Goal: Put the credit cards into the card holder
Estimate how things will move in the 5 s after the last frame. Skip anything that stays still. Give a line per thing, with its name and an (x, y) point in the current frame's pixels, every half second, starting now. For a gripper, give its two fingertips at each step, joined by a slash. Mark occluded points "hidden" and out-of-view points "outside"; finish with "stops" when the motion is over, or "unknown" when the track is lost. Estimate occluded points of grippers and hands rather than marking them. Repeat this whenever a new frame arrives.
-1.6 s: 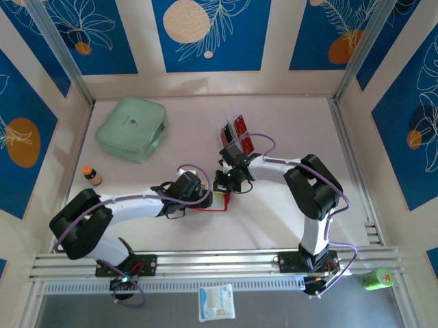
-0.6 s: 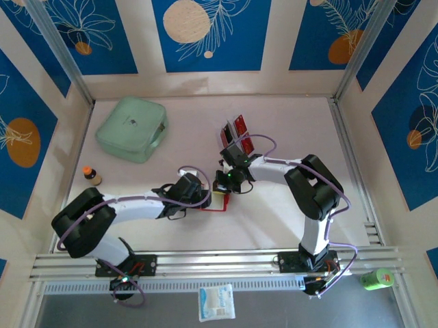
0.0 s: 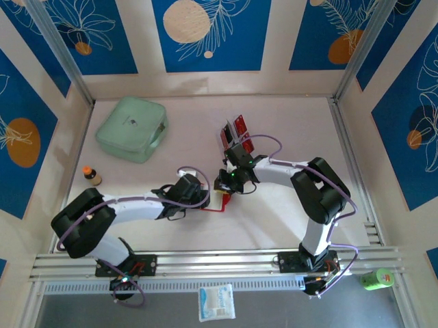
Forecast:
robot's left gripper: (188, 196)/(206, 197) (188, 196)/(205, 197) (188, 196)/(205, 197) (188, 196)/(207, 197) (180, 192)/(202, 192) (166, 192)/(190, 189) (163, 196)/(186, 194) (168, 197)/(192, 197) (167, 196)/(190, 196) stops
robot's right gripper: (217, 189)/(219, 190) (215, 189)/(219, 190) (212, 188)/(216, 190) (210, 189)/(215, 191) (201, 183)/(208, 186) (192, 183)/(200, 186) (191, 184)/(199, 187) (191, 184)/(199, 188) (198, 180)/(206, 183) (221, 193)/(230, 194) (226, 196)/(235, 197)

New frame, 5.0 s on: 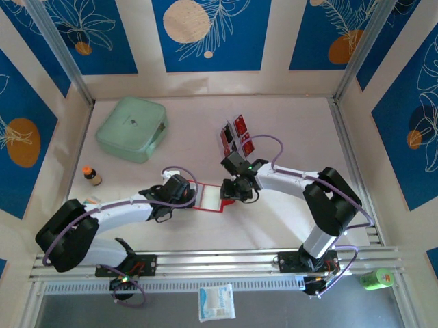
red credit card: (229, 158) (229, 158) (229, 158) (229, 158) (229, 158) (229, 158) (229, 158) (229, 158) (227, 156) (218, 158) (211, 173)
robot's right gripper: (226, 196)/(235, 197) (232, 196)/(240, 196) (239, 194)/(239, 194) (237, 162)/(240, 163) (234, 146)/(239, 146) (227, 151)/(231, 150) (230, 154)/(234, 153) (229, 156)/(232, 155) (228, 155)/(229, 155) (221, 148)/(222, 148) (210, 184)/(210, 184)

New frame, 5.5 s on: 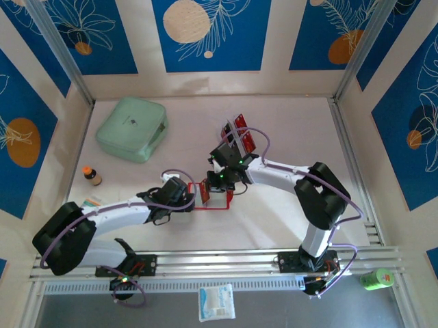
red credit card: (205, 191) (205, 193) (210, 190) (215, 188) (212, 189) (211, 187) (211, 188) (210, 187) (210, 190) (210, 193) (209, 195)
robot's right gripper: (209, 189)/(209, 189) (209, 191)/(210, 191) (210, 190)/(211, 190) (221, 188)/(221, 188) (217, 188)/(217, 188) (216, 187)/(216, 187) (216, 188)/(216, 188) (215, 187)/(215, 187) (215, 191)/(216, 191) (214, 193)/(214, 193) (215, 195)/(215, 196)

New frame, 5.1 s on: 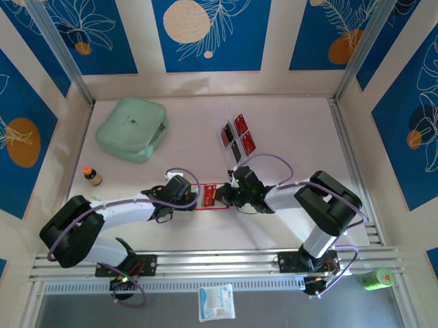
red credit card: (209, 195) (209, 197) (207, 197) (205, 197) (205, 197) (202, 197) (200, 197) stops
robot's right gripper: (215, 196)/(215, 196) (214, 197)/(214, 198) (209, 196)/(213, 197) (212, 190)/(213, 190) (209, 195)/(210, 196) (204, 194)/(205, 194) (208, 190)/(208, 190) (208, 195)/(208, 195) (205, 197)/(205, 197) (204, 197)/(204, 197) (206, 192)/(206, 192)

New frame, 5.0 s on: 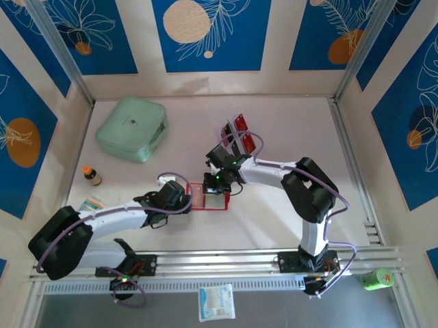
robot's left gripper: (161, 201)/(185, 200) (161, 201)/(185, 200) (160, 199)/(184, 198) (162, 192)/(186, 191) (173, 189)/(196, 187) (180, 192)/(203, 191) (181, 194)/(204, 193) stops
robot's right gripper: (206, 192)/(206, 192) (206, 195)/(206, 195) (204, 196)/(204, 196) (206, 191)/(206, 191) (218, 184)/(218, 184) (218, 186)/(218, 186) (214, 192)/(214, 192) (213, 192)/(213, 192) (217, 187)/(218, 188) (214, 187)/(219, 189) (207, 190)/(212, 191)

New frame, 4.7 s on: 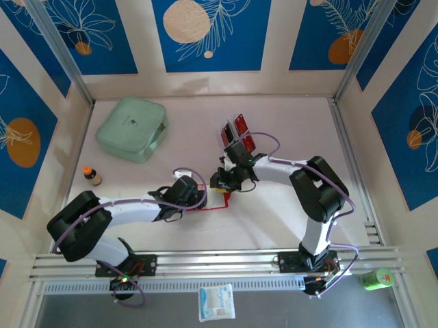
robot's left gripper: (182, 196)/(202, 196) (175, 193)/(198, 193) (161, 192)/(185, 190) (158, 193)/(182, 191) (160, 197)/(184, 196) (163, 198)/(187, 197) stops
robot's right gripper: (212, 187)/(217, 189) (202, 188)/(208, 190) (192, 192)/(200, 194) (191, 194)/(199, 196) (195, 190)/(201, 192) (199, 189)/(200, 189) (199, 191)/(200, 192) (199, 189)/(200, 189) (222, 154)/(226, 155) (233, 144)/(238, 143) (233, 147)/(238, 146)

